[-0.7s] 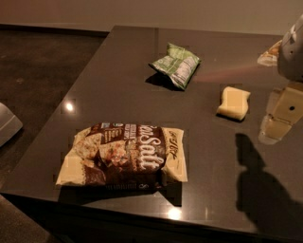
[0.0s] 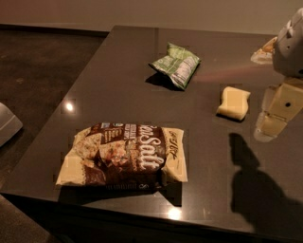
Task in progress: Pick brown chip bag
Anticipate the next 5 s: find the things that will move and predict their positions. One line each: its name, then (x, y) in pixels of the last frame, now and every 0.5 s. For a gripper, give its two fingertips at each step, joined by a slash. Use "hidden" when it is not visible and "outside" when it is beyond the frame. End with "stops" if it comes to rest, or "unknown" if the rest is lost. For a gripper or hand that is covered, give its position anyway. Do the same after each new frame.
brown chip bag: (125, 156) (125, 156) (125, 156) (125, 156) (125, 156) (125, 156) (125, 156) (125, 154) (123, 145) (121, 134) (118, 112)
robot gripper: (261, 139)/(253, 59) (238, 153)/(223, 69) (211, 167)/(193, 81) (185, 178)/(167, 92) (165, 182)/(149, 97) (157, 180)/(144, 103) (152, 179)/(145, 113) (151, 175)/(146, 132) (149, 159)/(145, 131) (147, 141)/(143, 123) (149, 118)/(145, 102)

